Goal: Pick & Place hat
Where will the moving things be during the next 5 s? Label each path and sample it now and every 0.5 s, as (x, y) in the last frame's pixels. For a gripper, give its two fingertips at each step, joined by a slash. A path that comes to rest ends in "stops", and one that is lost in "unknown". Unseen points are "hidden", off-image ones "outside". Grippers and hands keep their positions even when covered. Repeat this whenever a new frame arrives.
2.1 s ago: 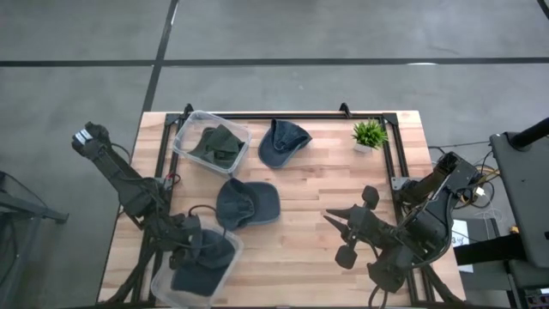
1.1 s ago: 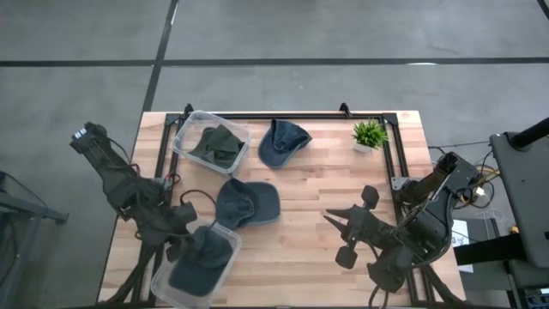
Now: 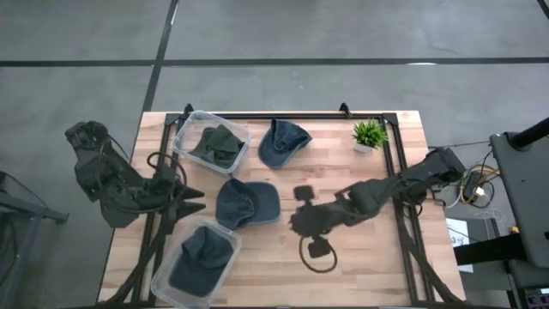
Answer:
robot's right gripper: (290, 226)/(289, 223) (280, 219)/(278, 214) (265, 233)/(260, 219) (264, 230)/(259, 216) (272, 230)/(268, 217) (267, 201)/(264, 187) (266, 192)/(264, 180) (266, 190)/(265, 178) (269, 196)/(268, 186) (269, 195)/(269, 191) (273, 192)/(273, 192)

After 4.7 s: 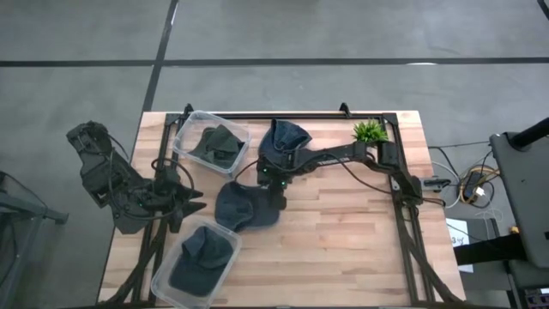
dark blue baseball cap: (246, 206) (257, 195) (266, 181) (251, 141) (231, 109) (219, 100) (215, 99) (215, 100) (213, 106) (212, 110) (212, 112)
robot's left gripper: (203, 195)/(206, 203) (203, 195)/(207, 204) (204, 196)/(208, 205) (209, 195)/(213, 203) (205, 167)/(210, 173) (203, 164)/(208, 169) (200, 153)/(206, 157) (203, 146)/(209, 150) (204, 139)/(211, 141) (214, 142)/(215, 142) (214, 141)/(214, 141)
robot's right gripper: (269, 193)/(269, 193) (281, 188)/(281, 188) (293, 173)/(293, 172) (284, 149)/(284, 149) (268, 122)/(269, 122) (250, 122)/(250, 122) (249, 124)/(250, 124) (249, 125)/(250, 125) (248, 132)/(248, 131) (248, 138)/(248, 138) (246, 142)/(248, 140)

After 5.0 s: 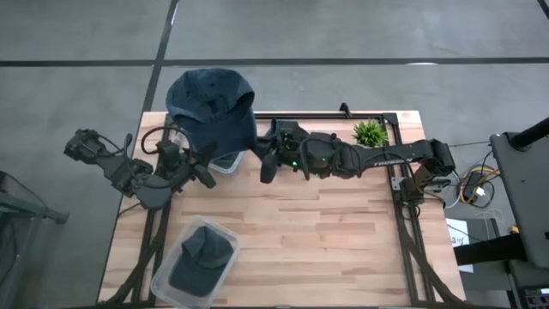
dark blue baseball cap: (212, 112) (206, 109) (216, 150) (216, 209) (208, 251) (205, 260) (203, 256) (204, 257) (206, 256) stops
robot's left gripper: (214, 141)/(214, 141) (209, 137)/(209, 137) (206, 173)/(206, 173) (200, 237)/(200, 237) (184, 270)/(184, 270) (178, 276)/(178, 276) (180, 273)/(181, 273) (183, 272)/(183, 272) (184, 269)/(184, 269) (184, 270)/(186, 271) (188, 270)/(189, 271)
robot's right gripper: (246, 142)/(248, 140) (248, 155)/(254, 146) (281, 155)/(287, 144) (306, 171)/(309, 160) (312, 175)/(314, 164) (313, 180)/(314, 168) (314, 188)/(314, 177) stops

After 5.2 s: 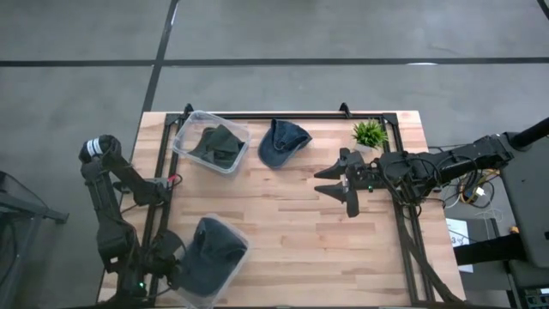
robot's left gripper: (188, 271)/(189, 272) (192, 266)/(193, 267) (192, 265)/(194, 267) (186, 267)/(190, 271) (200, 249)/(203, 252) (201, 244)/(206, 248) (203, 236)/(207, 241) (192, 195)/(197, 199) (188, 185)/(192, 187) (186, 178)/(189, 180) (182, 171)/(186, 174)
robot's right gripper: (314, 188)/(313, 177) (314, 188)/(313, 177) (314, 188)/(313, 177) (314, 188)/(313, 177) (314, 188)/(313, 177) (314, 188)/(313, 177) (314, 188)/(313, 177) (312, 174)/(314, 164) (285, 152)/(291, 148) (289, 146)/(299, 146) (291, 148)/(300, 150)

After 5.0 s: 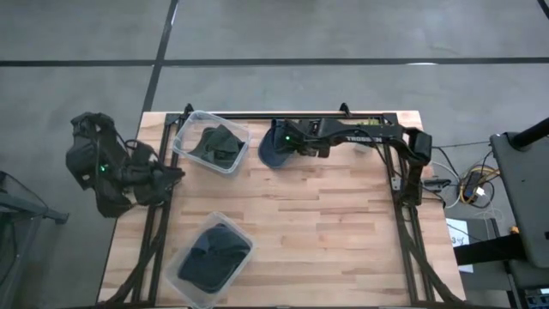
dark blue baseball cap: (282, 142) (282, 142) (282, 142) (284, 140) (285, 138) (285, 137) (278, 142) (269, 153) (266, 157) (267, 152) (270, 153)
robot's left gripper: (182, 171)/(186, 174) (180, 166)/(183, 169) (179, 163)/(182, 166) (179, 163)/(181, 166) (179, 163)/(181, 166) (179, 164)/(182, 167) (193, 180)/(195, 182) (220, 203)/(223, 208) (244, 199)/(248, 205) (242, 189)/(247, 195) (243, 184)/(248, 189)
robot's right gripper: (291, 148)/(300, 150) (285, 151)/(294, 153) (287, 150)/(296, 152) (289, 153)/(296, 155) (291, 151)/(291, 151) (300, 139)/(300, 139) (300, 147)/(300, 147) (281, 163)/(281, 162) stops

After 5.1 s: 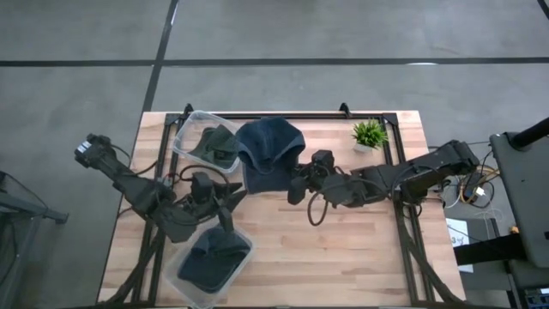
dark blue baseball cap: (270, 154) (271, 149) (266, 153) (264, 151) (263, 151) (252, 165) (240, 178) (234, 204) (233, 239) (227, 250) (218, 251)
robot's left gripper: (242, 183)/(247, 189) (243, 179)/(248, 184) (249, 171)/(255, 176) (249, 174)/(251, 175) (249, 174)/(249, 175) (246, 170)/(246, 171) (227, 184)/(227, 184) (220, 221)/(220, 221) (210, 259)/(210, 259) (209, 268)/(209, 268) (191, 273)/(191, 273)
robot's right gripper: (285, 164)/(285, 164) (287, 160)/(287, 159) (282, 163)/(282, 163) (281, 163)/(281, 163) (279, 166)/(280, 165) (276, 177)/(282, 171) (306, 182)/(311, 172) (340, 169)/(344, 162) (347, 171)/(349, 166) (351, 196)/(349, 189) (354, 200)/(350, 193)

